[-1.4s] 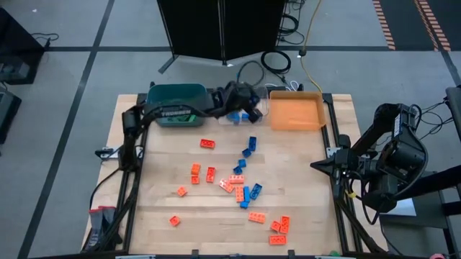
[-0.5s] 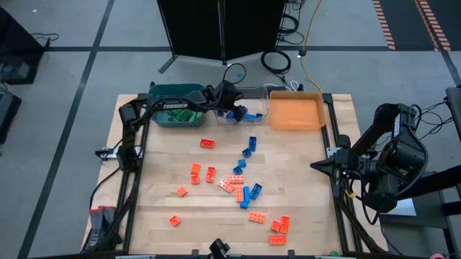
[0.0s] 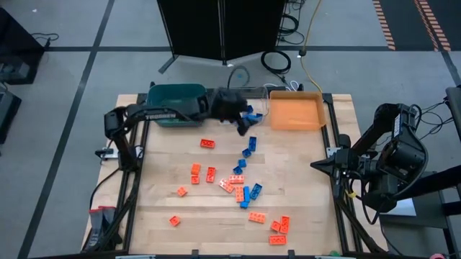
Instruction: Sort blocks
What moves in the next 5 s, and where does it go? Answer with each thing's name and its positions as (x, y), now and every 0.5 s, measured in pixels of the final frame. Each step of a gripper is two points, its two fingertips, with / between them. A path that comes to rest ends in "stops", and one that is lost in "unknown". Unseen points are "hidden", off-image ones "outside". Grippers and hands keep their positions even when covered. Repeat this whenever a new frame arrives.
long blue brick: (252, 143) hidden hidden hidden hidden (258, 127) (244, 94) (242, 101) (241, 107) stops
robot's left gripper: (251, 111)/(257, 122) (247, 131)/(259, 139) (248, 137)/(260, 144) (243, 146)/(253, 149) (251, 147)/(256, 149) (258, 130)/(262, 132) (233, 95)/(238, 97) (229, 98)/(233, 100) (232, 95)/(241, 102) (254, 126)/(258, 137) (253, 141)/(259, 153)

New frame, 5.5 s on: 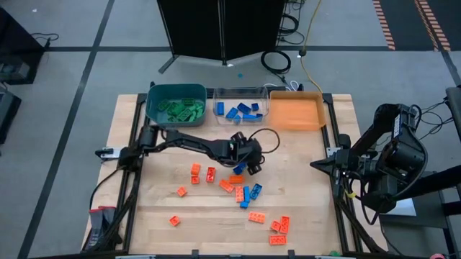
robot's left gripper: (252, 144)/(258, 155) (249, 150)/(254, 162) (244, 150)/(249, 161) (243, 149)/(249, 159) (245, 152)/(251, 161) (245, 153)/(248, 156) (258, 145)/(261, 149) (247, 104)/(251, 106) (229, 101)/(234, 104) (230, 101)/(235, 106) (234, 105)/(238, 110)

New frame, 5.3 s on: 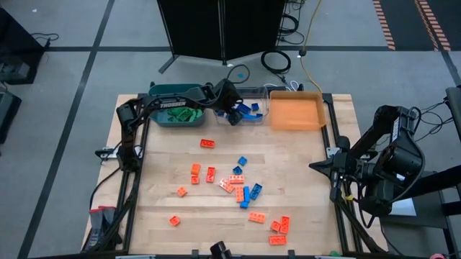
small blue brick: (238, 170) (238, 170) (238, 170) hidden hidden (216, 179) stops
robot's left gripper: (235, 106)/(240, 113) (242, 119)/(246, 130) (251, 149)/(249, 162) (247, 155)/(244, 167) (242, 155)/(240, 163) (242, 153)/(242, 159) (250, 130)/(250, 137) (238, 85)/(242, 90) (232, 97)/(236, 101) (234, 99)/(240, 106) (256, 133)/(257, 143)

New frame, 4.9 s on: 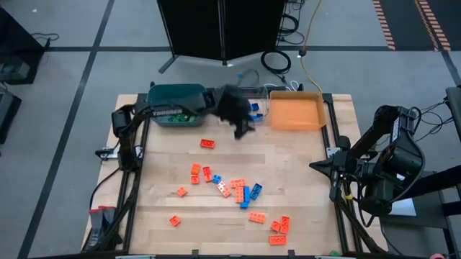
small blue brick: (216, 179) (216, 179) (216, 179) (216, 179) (216, 180) (219, 178) (222, 161) (224, 136) (227, 110) (228, 100) hidden
robot's left gripper: (253, 121)/(255, 130) (254, 162)/(253, 174) (223, 169)/(221, 180) (221, 170)/(219, 181) (215, 175)/(213, 186) (217, 173)/(216, 180) (223, 169)/(223, 175) (241, 134)/(243, 139) (228, 96)/(232, 100) (224, 99)/(230, 106) (242, 115)/(247, 124)

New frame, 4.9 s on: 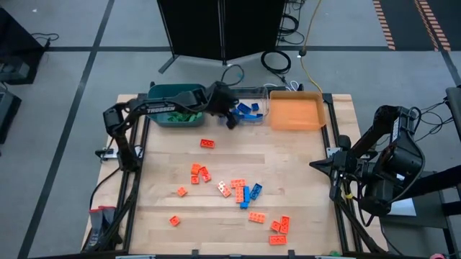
long blue brick: (256, 191) (256, 191) hidden hidden hidden hidden hidden hidden (238, 88) (229, 108) (228, 109)
robot's left gripper: (235, 108)/(241, 117) (255, 147)/(258, 160) (271, 169)/(275, 180) (258, 181)/(265, 191) (251, 187)/(258, 197) (255, 185)/(258, 191) (266, 143)/(269, 149) (253, 99)/(257, 103) (232, 99)/(236, 102) (228, 105)/(232, 109) (228, 104)/(234, 110)
robot's right gripper: (310, 165)/(310, 165) (310, 165)/(310, 165) (309, 166)/(309, 166) (309, 174)/(309, 174) (307, 178)/(307, 178) (307, 178)/(307, 178) (306, 179)/(306, 179) (305, 182)/(305, 182) stops

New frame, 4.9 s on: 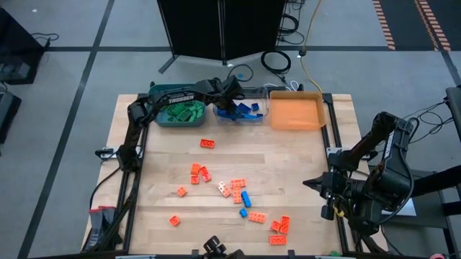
long blue brick: (246, 199) (246, 199) (246, 199) (246, 199) (246, 199) hidden hidden hidden hidden (288, 154) (271, 121)
robot's left gripper: (227, 104)/(233, 110) (239, 102)/(245, 109) (265, 127)/(267, 138) (258, 180)/(255, 192) (246, 195)/(242, 206) (252, 192)/(245, 201) (251, 194)/(244, 202) (246, 197)/(242, 201) (256, 192)/(254, 195) (287, 153)/(287, 158) (264, 88)/(267, 91)

